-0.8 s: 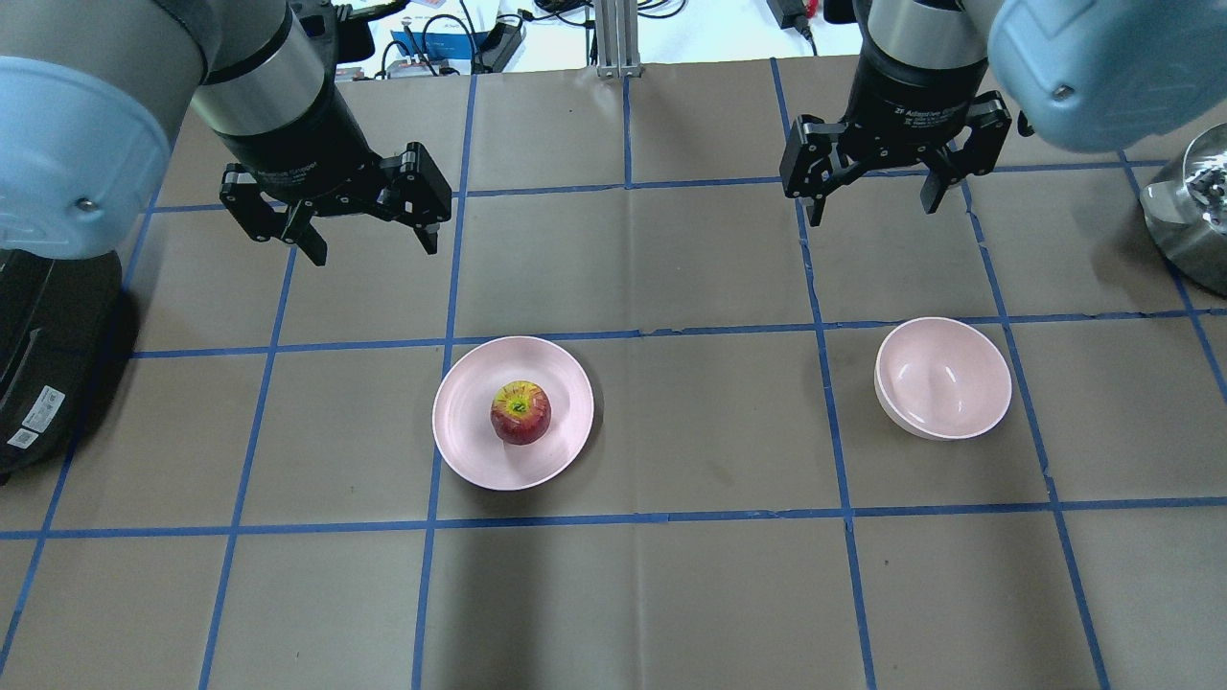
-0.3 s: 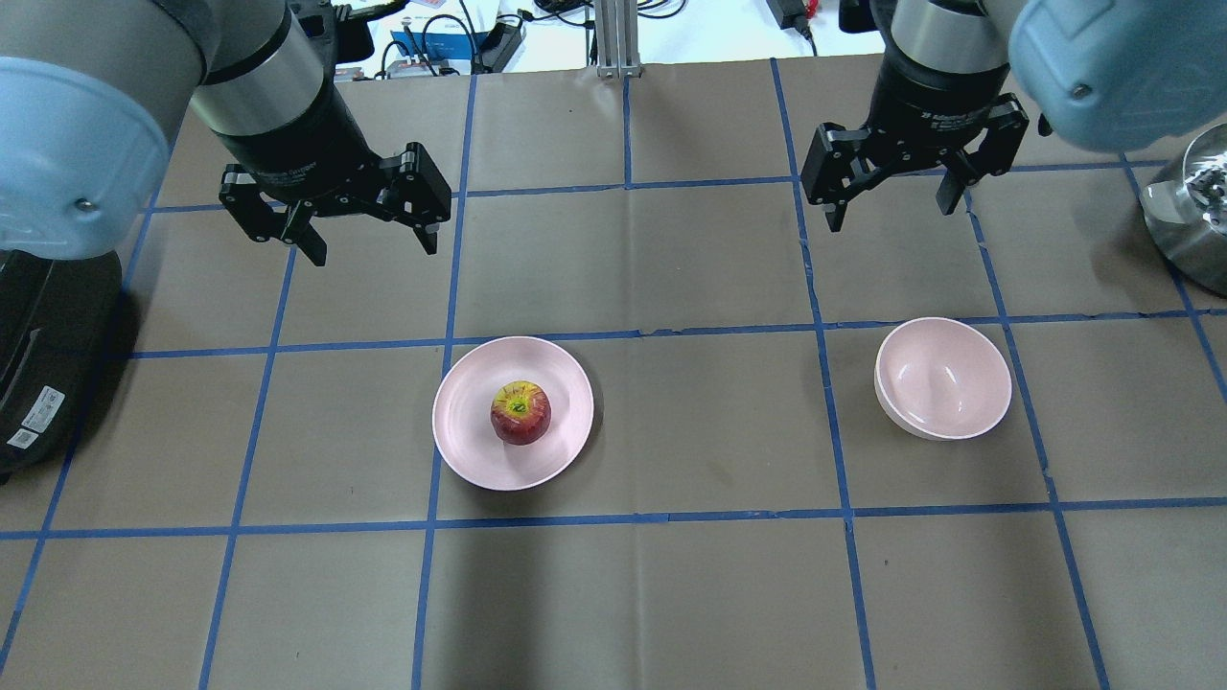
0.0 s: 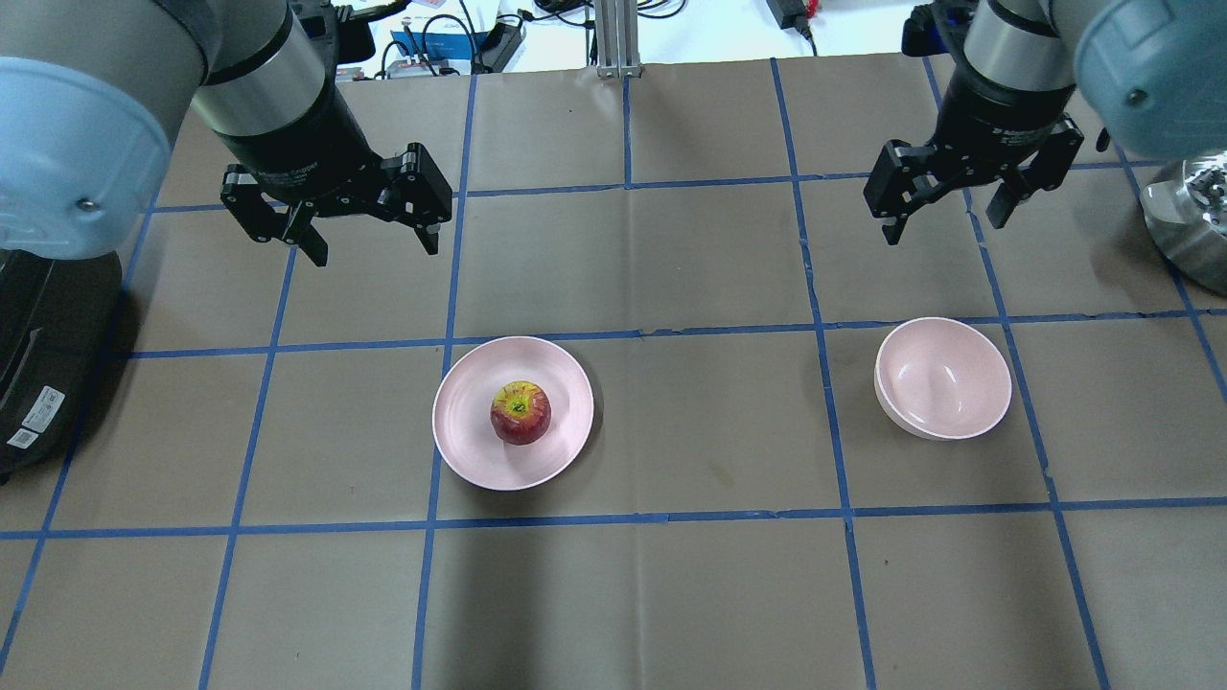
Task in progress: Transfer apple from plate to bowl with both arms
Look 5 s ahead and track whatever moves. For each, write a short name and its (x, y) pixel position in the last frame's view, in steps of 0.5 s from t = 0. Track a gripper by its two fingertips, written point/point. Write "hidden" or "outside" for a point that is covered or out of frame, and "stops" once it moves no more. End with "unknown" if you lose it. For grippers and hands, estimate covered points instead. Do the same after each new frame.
red apple: (520, 412) (520, 412) (520, 412) (520, 412) (520, 412) (520, 412) (520, 412) (510, 400) (503, 391) (591, 365) (697, 353)
pink bowl: (941, 378) (941, 378) (941, 378) (936, 378) (897, 359) (825, 356) (740, 374) (727, 385) stops
robot's left gripper: (329, 258)/(430, 247) (341, 270)/(441, 259) (416, 353)/(505, 345) (465, 405)/(539, 399) (483, 422)/(553, 418) (487, 422)/(557, 418) (491, 423)/(553, 421) (485, 410)/(544, 409) (472, 399)/(537, 397) (529, 390)/(596, 384) (679, 352)/(746, 346)
robot's right gripper: (895, 236)/(991, 223) (947, 298)/(1027, 289) (958, 362)/(1029, 354) (973, 384)/(1006, 382) (983, 357)/(986, 357) (853, 348)/(857, 348) (793, 373)/(796, 373) (782, 381)/(794, 383) (774, 348)/(839, 353) (844, 228)/(936, 233) (873, 181)/(979, 185)

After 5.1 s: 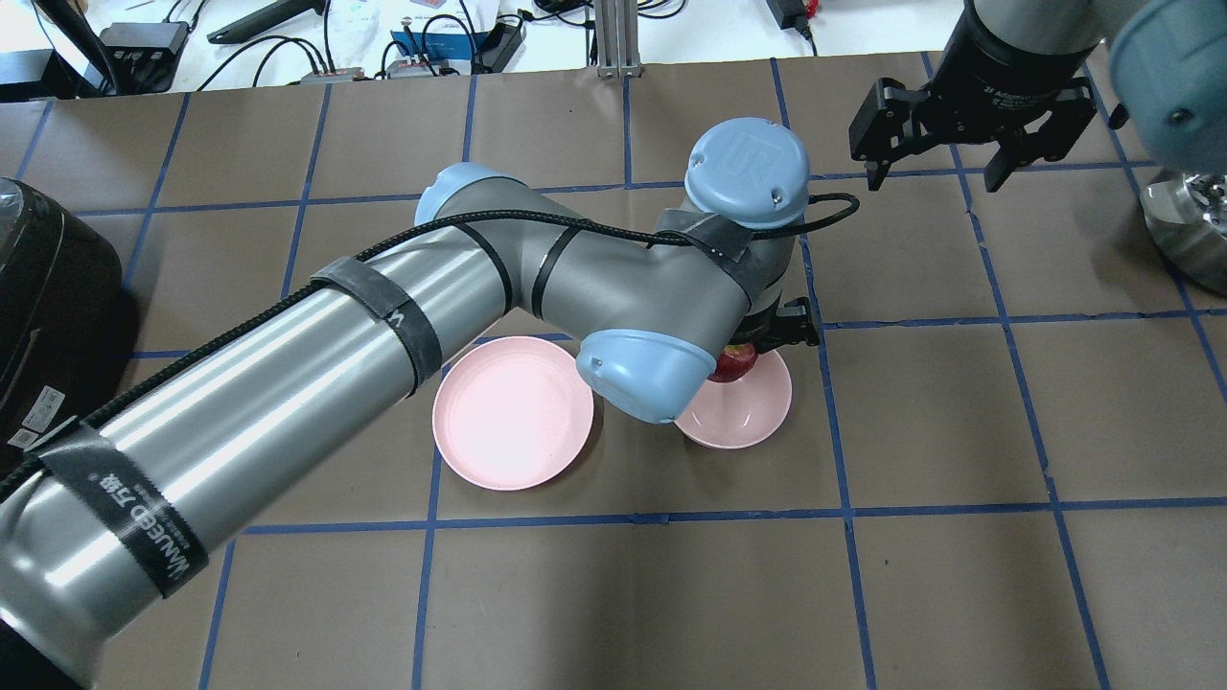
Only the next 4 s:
red apple: (729, 353) (725, 377) (722, 386) (709, 393) stops
robot's left gripper: (691, 359)/(758, 354) (693, 384)/(756, 382) (692, 393)/(755, 391) (668, 373)/(747, 371) (483, 320)/(578, 319) (319, 274)/(419, 268) (309, 271)/(410, 264) stops
robot's right gripper: (876, 180)/(983, 183) (933, 196)/(1046, 182) (941, 200)/(1054, 182) (931, 199)/(1043, 182) (889, 188)/(997, 178) (850, 191)/(951, 186) (847, 198)/(947, 193) stops

